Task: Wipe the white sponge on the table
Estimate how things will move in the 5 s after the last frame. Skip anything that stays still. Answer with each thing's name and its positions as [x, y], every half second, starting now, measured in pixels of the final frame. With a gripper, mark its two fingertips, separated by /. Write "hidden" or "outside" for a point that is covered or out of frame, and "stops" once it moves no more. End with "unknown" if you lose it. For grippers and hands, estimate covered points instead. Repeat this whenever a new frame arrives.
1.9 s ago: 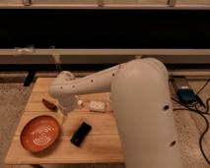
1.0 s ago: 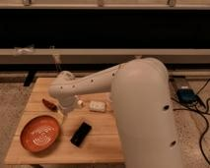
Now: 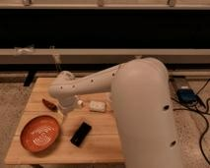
white sponge: [97, 107] [97, 107] [97, 107] [98, 106] [98, 106] [99, 106] [98, 106] [91, 108] [88, 112] [95, 115] [101, 115]
robot's right gripper: [79, 111]/[62, 126] [81, 109]/[64, 125] [89, 106]/[74, 121] [95, 104]/[81, 118] [95, 106]/[87, 113] [92, 109]/[91, 110] [92, 110]/[91, 111] [83, 112]/[82, 113] [79, 116]/[78, 117] [88, 121]/[87, 122] [95, 118]/[94, 118]

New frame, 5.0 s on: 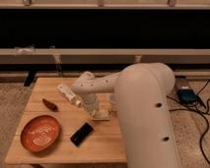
white sponge: [101, 115] [100, 112] [98, 109] [90, 105] [80, 105] [78, 112] [90, 115] [98, 110] [94, 105] [88, 104] [81, 111]
robot's right gripper: [95, 118]/[94, 118] [94, 114]/[93, 115] [94, 113]/[93, 113] [82, 105]/[81, 106] [73, 107]/[72, 108] [71, 113]/[70, 114] [83, 116]/[82, 117] [91, 109]/[90, 110] [87, 104]/[86, 104] [80, 104]/[80, 105] [77, 107]/[69, 116]

